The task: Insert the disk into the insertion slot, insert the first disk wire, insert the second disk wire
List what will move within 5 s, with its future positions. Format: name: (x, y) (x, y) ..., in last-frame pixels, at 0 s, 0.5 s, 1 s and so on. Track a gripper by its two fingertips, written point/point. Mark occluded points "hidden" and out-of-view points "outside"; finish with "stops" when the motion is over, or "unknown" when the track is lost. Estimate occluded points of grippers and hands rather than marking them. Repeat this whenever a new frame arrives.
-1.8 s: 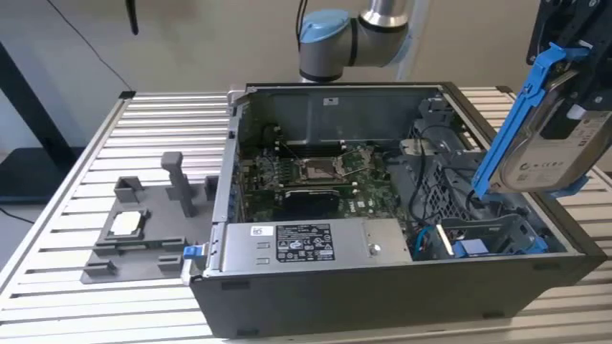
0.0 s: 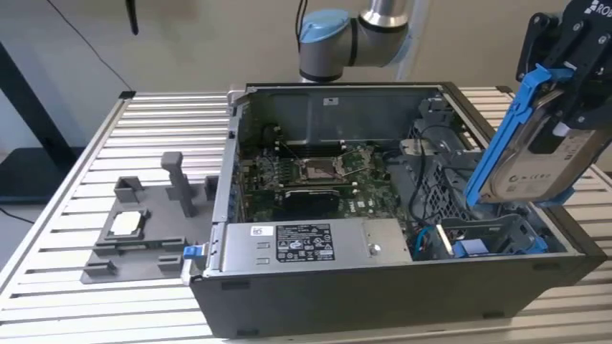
hard disk in blue caddy: (551, 141) (546, 149) (541, 157) (536, 165) (531, 172) (527, 178) (524, 183) (520, 189) (516, 194) (513, 199) (509, 204)
gripper: (525, 134)/(538, 149) (522, 141)/(535, 156) (518, 149)/(532, 163) (514, 156)/(527, 171) (510, 163)/(522, 178) (506, 169)/(518, 184) (502, 174)/(513, 190) (499, 179)/(509, 194) (496, 182)/(507, 197) (493, 186)/(503, 201) (489, 191)/(499, 206)

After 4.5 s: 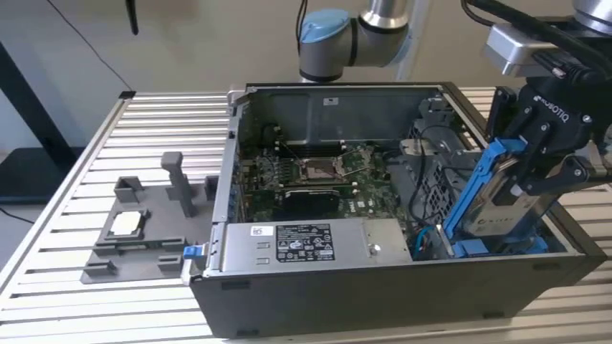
hard disk in blue caddy: (513, 199) (509, 204) (503, 212) (495, 225) (486, 238) (479, 248) stops
gripper: (493, 186)/(503, 201) (489, 191)/(499, 206) (486, 196)/(496, 211) (486, 196)/(496, 211) (486, 195)/(496, 211) (484, 190)/(500, 216) (484, 190)/(500, 216) (484, 190)/(500, 216) (484, 190)/(500, 216) (484, 189)/(500, 214) (484, 183)/(500, 208)

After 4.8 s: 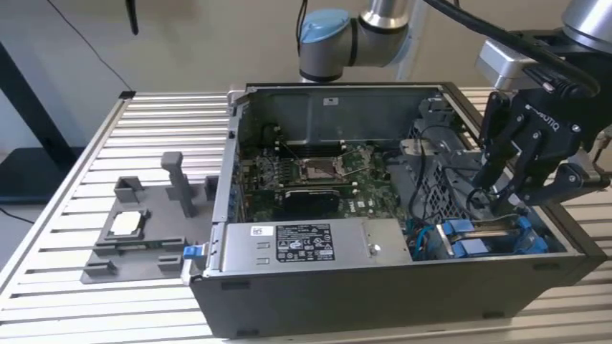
gripper: (485, 186)/(501, 211) (481, 179)/(497, 203) (474, 168)/(489, 191) (474, 167)/(489, 189) (478, 167)/(493, 189) (482, 166)/(497, 188) (486, 166)/(501, 188) (488, 166)/(504, 188) (488, 167)/(505, 189) (487, 167)/(501, 186) (488, 169)/(500, 184)

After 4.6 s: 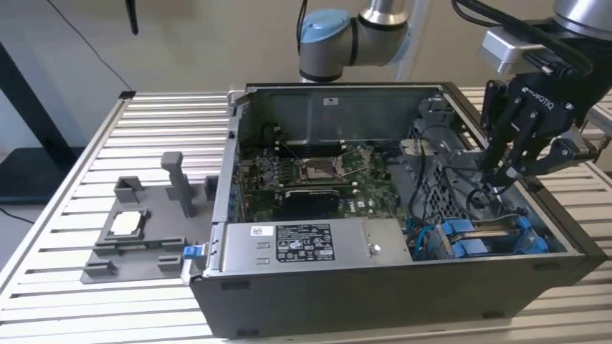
gripper: (487, 169)/(500, 185) (488, 169)/(499, 184) (490, 173)/(496, 181) (491, 174)/(495, 180) (491, 174)/(495, 180) (491, 176)/(495, 181) (492, 178)/(496, 183) (494, 180)/(498, 186) (496, 183)/(500, 188) (499, 186)/(503, 192) (502, 191)/(506, 197)

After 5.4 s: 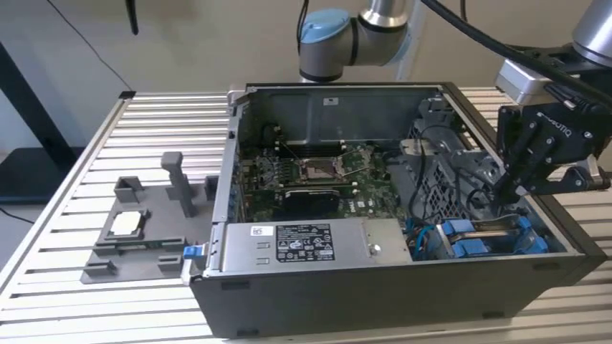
gripper: (503, 195)/(508, 201) (504, 199)/(508, 205) (505, 202)/(510, 208) (507, 205)/(512, 211) (507, 207)/(512, 213) (507, 208)/(511, 214) (506, 210)/(511, 216) (506, 212)/(510, 218) stops

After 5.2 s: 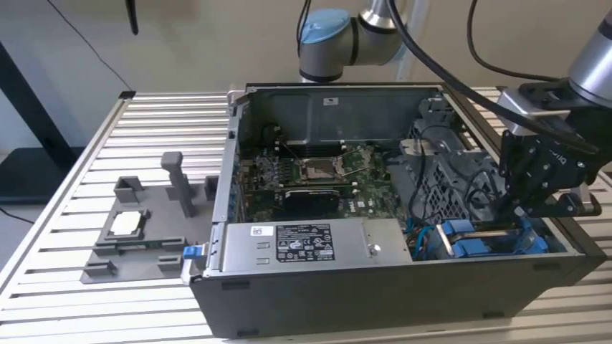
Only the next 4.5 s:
gripper: (504, 215)/(508, 221) (503, 217)/(507, 223) (503, 218)/(507, 224) (502, 217)/(507, 225) (502, 215)/(509, 225) (505, 210)/(512, 221) (508, 205)/(515, 216) (512, 201)/(519, 211) (513, 198)/(521, 209) (515, 196)/(523, 206)

